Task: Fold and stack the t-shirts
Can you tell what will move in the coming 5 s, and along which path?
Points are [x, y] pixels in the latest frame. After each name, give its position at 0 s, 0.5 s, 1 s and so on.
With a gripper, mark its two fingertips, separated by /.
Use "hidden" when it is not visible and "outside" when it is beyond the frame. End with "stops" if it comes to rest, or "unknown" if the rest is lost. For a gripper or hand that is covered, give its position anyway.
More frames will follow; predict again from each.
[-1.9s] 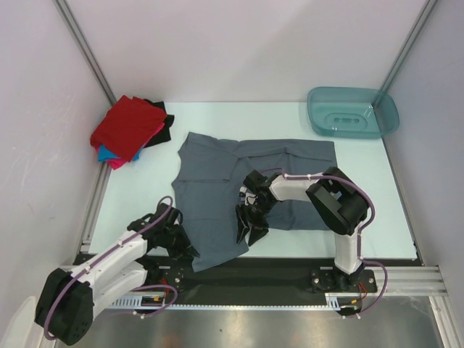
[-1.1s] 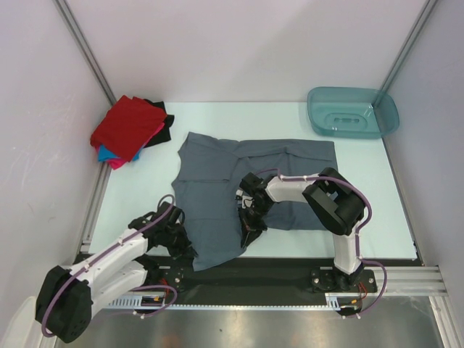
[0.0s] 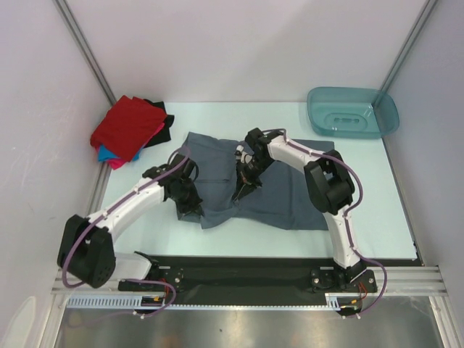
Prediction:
robot's left gripper: [202, 214]/[202, 214] [210, 188]/[210, 188] [197, 191]/[197, 191] [199, 186]/[199, 186] [189, 176]/[204, 168] [177, 174]/[197, 163] [180, 185]/[200, 174] [178, 184]/[198, 173] [176, 184]/[197, 172] [176, 184]/[197, 173] [188, 183]/[207, 171]
robot's right gripper: [234, 200]/[234, 200] [224, 187]/[224, 187] [230, 179]/[230, 179] [235, 177]/[235, 177] [229, 161]/[242, 174] [237, 154]/[251, 168] [227, 169]/[236, 174] [227, 191]/[236, 194] [228, 190]/[237, 191] [227, 187]/[237, 188] [231, 179]/[242, 180]

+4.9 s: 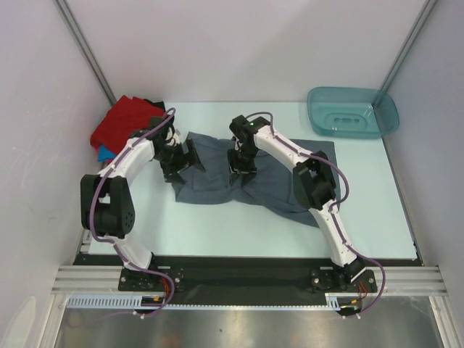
robot's left gripper: [185, 182]/[204, 171] [194, 189]/[210, 179] [191, 188]/[205, 180] [189, 186]/[201, 180] [194, 188]/[203, 183] [202, 180]/[202, 180] [210, 157]/[210, 157] [201, 153]/[201, 153] [191, 153]/[204, 138] [180, 172]/[197, 160] [178, 199]/[197, 187]
robot's right gripper: [232, 184]/[242, 185] [245, 145]/[255, 148] [252, 141]/[262, 145] [252, 141]/[263, 145] [252, 142]/[263, 145] [253, 143]/[263, 147] [255, 149]/[265, 153] [258, 154]/[269, 158] [259, 160]/[270, 163] [282, 185]/[301, 191] [292, 190]/[308, 198]

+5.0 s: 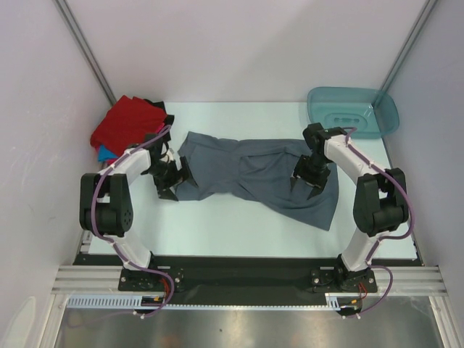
robot's left gripper: [178, 199]/[197, 187] [171, 185]/[192, 176] [174, 187]/[193, 178] [181, 189]/[188, 186] [180, 194]/[182, 194] [173, 192]/[174, 192] [165, 192]/[187, 188] [181, 188]/[187, 186] [182, 196]/[184, 195] [175, 192]/[187, 189] [175, 193]/[184, 191]
robot's right gripper: [292, 190]/[308, 198] [289, 187]/[304, 196] [288, 187]/[302, 195] [288, 187]/[301, 195] [291, 190]/[306, 197] [300, 195]/[314, 201] stops

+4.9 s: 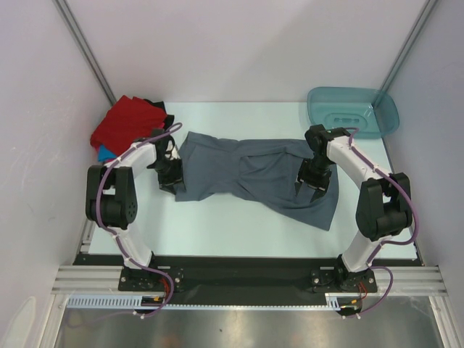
grey-blue t-shirt: [259, 175] [259, 175] [259, 175] [254, 178] [252, 179] [252, 179] [252, 179] [252, 179] [251, 179] [250, 175] [249, 173]
robot's left gripper: [175, 193]/[185, 190] [177, 194]/[183, 192] [179, 195]/[179, 195] [171, 201]/[171, 201] [154, 199]/[178, 194] [188, 180]/[209, 174] stops
robot's right gripper: [297, 195]/[311, 201] [297, 195]/[311, 201] [297, 195]/[311, 201] [301, 198]/[315, 203] [303, 198]/[319, 204] [306, 209]/[324, 223] [312, 218]/[328, 233] [316, 224]/[327, 234] [321, 226]/[321, 226] [321, 194]/[321, 194] [323, 178]/[323, 178]

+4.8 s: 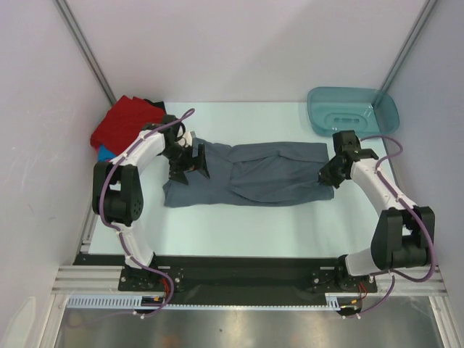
grey-blue t-shirt: [249, 173] [249, 173] [249, 173] [249, 173] [249, 173] [249, 173] [248, 173] [248, 174] [247, 180] [248, 193] [253, 203]
robot's left gripper: [188, 183]/[209, 178] [187, 183]/[208, 177] [187, 186]/[207, 180] [186, 186]/[207, 180] [189, 191]/[209, 185] [204, 175]/[221, 166] [206, 170]/[225, 161] [200, 169]/[220, 161] [198, 160]/[218, 155] [208, 150]/[228, 147] [245, 152]/[264, 151]
robot's right gripper: [321, 182]/[321, 182] [324, 172]/[324, 172] [324, 175]/[330, 180] [321, 169]/[340, 184] [316, 182]/[335, 193] [302, 159]/[322, 165] [296, 157]/[316, 161] [293, 166]/[313, 170] [292, 189]/[313, 193] [275, 221]/[297, 223] [265, 247]/[288, 241]

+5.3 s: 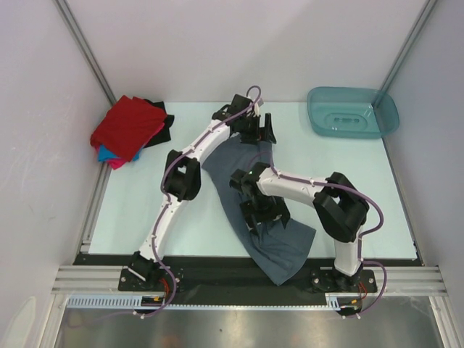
grey-blue t-shirt: [256, 204] [256, 202] [256, 202] [257, 202] [266, 199] [270, 196] stops
robot's left gripper: [257, 143]/[275, 142] [224, 142]/[244, 136] [228, 168]/[249, 162] [232, 164]/[253, 159] [254, 153]/[272, 146] [266, 145]/[278, 136] [240, 128]/[257, 122] [238, 143]/[256, 138] [234, 144]/[253, 141] [206, 132]/[224, 127] [212, 144]/[230, 139]
robot's right gripper: [261, 235]/[284, 226] [269, 193]/[292, 189] [266, 191]/[289, 186] [270, 189]/[295, 184] [275, 200]/[299, 195] [269, 206]/[294, 201] [269, 204]/[293, 200] [268, 202]/[292, 198] [271, 204]/[296, 199] [272, 207]/[297, 202] [281, 204]/[306, 202]

